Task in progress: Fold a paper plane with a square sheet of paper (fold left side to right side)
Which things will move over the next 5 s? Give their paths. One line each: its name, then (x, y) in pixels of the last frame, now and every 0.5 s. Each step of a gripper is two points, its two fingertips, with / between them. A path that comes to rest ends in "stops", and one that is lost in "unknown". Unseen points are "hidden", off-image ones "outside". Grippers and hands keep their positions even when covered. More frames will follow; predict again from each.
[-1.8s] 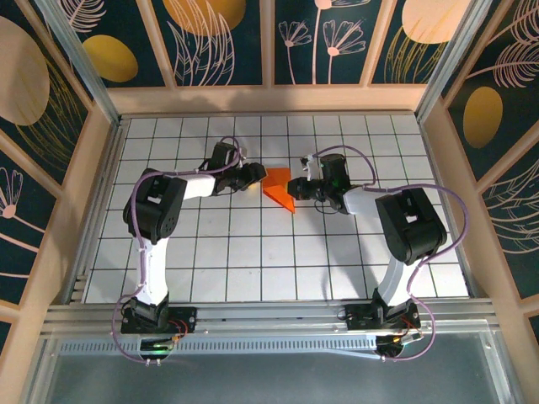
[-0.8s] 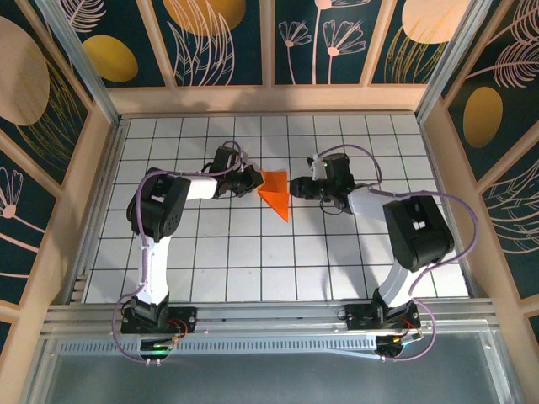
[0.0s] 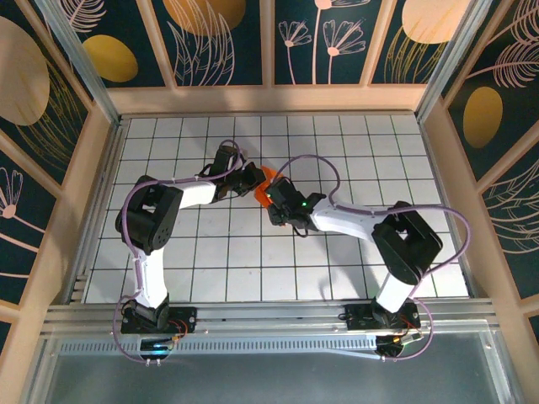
orange folded paper: (272, 191) (272, 191) (272, 192) (272, 192) (272, 193) (271, 198) (271, 203) stops
robot's left gripper: (265, 179)/(265, 179) (265, 179)/(265, 179) (265, 179)/(265, 179) (265, 179)/(265, 179) (248, 178)/(254, 172) (229, 180)/(234, 176) (245, 199)/(251, 195) (257, 207)/(264, 203) (262, 207)/(269, 202) stops
robot's right gripper: (275, 212)/(286, 209) (274, 212)/(284, 210) (276, 212)/(284, 210) (278, 211)/(281, 210) (280, 212)/(280, 212) (282, 216)/(282, 216) (282, 222)/(283, 222) stops

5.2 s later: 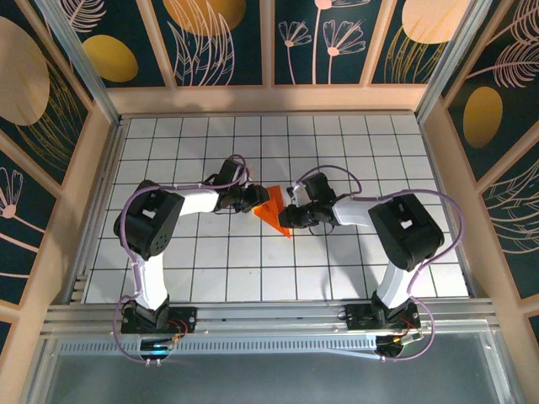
robot's left gripper: (260, 204)/(267, 199) (260, 204)/(267, 200) (260, 204)/(267, 199) (260, 204)/(267, 199) (260, 204)/(268, 199) (260, 204)/(268, 199) (260, 204)/(268, 199) (259, 197)/(269, 192) (274, 194)/(275, 194) (274, 201)/(274, 201) (272, 202)/(272, 202)
robot's right gripper: (279, 223)/(282, 223) (276, 207)/(282, 207) (273, 206)/(278, 206) (277, 207)/(277, 207) (282, 207)/(282, 207) stops

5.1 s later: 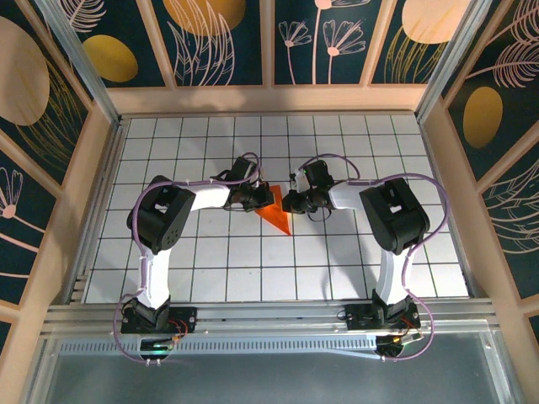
robot's right gripper: (282, 209)/(283, 209) (281, 205)/(286, 206) (285, 209)/(285, 209) (278, 224)/(278, 224) (281, 231)/(281, 231) (281, 232)/(281, 232) (282, 233)/(282, 233) (283, 234)/(283, 234) (284, 236)/(284, 236) (287, 237)/(287, 237) (279, 220)/(279, 220)

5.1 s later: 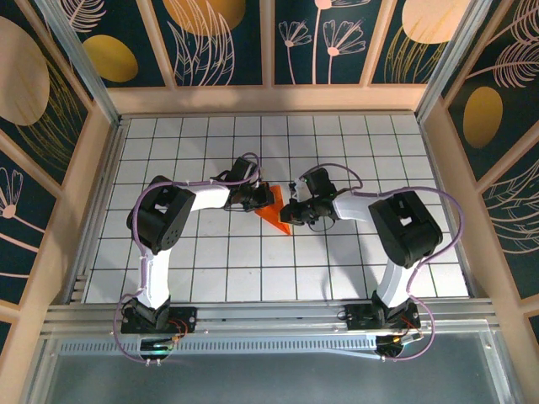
robot's left gripper: (272, 202)/(272, 202) (272, 202)/(272, 202) (272, 202)/(272, 202) (272, 202)/(272, 202) (271, 196)/(271, 196) (278, 205)/(278, 205) (277, 207)/(277, 207) (273, 203)/(273, 203) (259, 184)/(259, 184) (241, 174)/(241, 174) (273, 193)/(273, 193)

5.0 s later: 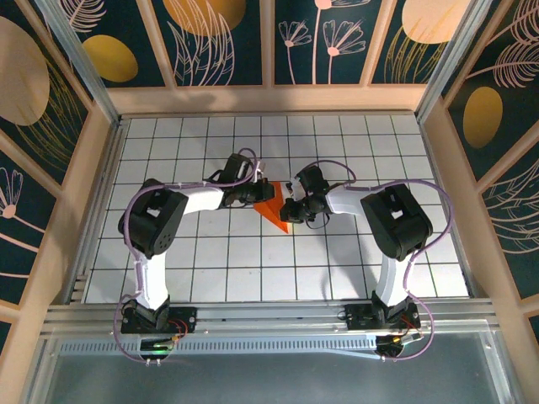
robot's right gripper: (282, 220)/(282, 220) (282, 220)/(282, 220) (278, 211)/(278, 211) (279, 221)/(279, 221) (281, 224)/(281, 224) (282, 225)/(283, 225) (288, 235)/(288, 235) (282, 219)/(282, 219) (277, 215)/(277, 215) (278, 216)/(278, 216) (283, 224)/(283, 224)

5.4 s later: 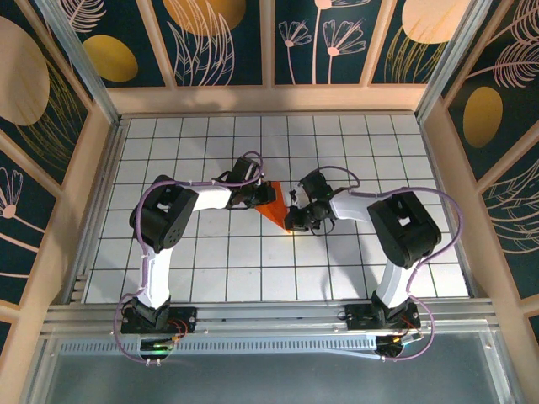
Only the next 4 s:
orange folded paper: (269, 202) (269, 201) (269, 201) (270, 200) (275, 182) (275, 158) (267, 158) (268, 156) (269, 153)
robot's left gripper: (273, 197)/(273, 197) (272, 193)/(275, 192) (253, 176)/(264, 174) (248, 179)/(259, 177) (225, 167)/(239, 162) (253, 149)/(257, 149) (268, 152)/(271, 152) stops
robot's right gripper: (286, 229)/(286, 229) (291, 228)/(294, 228) (281, 207)/(288, 208) (278, 209)/(283, 209) (286, 188)/(286, 188) (285, 167)/(285, 167) (278, 171)/(278, 171) (279, 172)/(279, 171) (288, 170)/(295, 164)

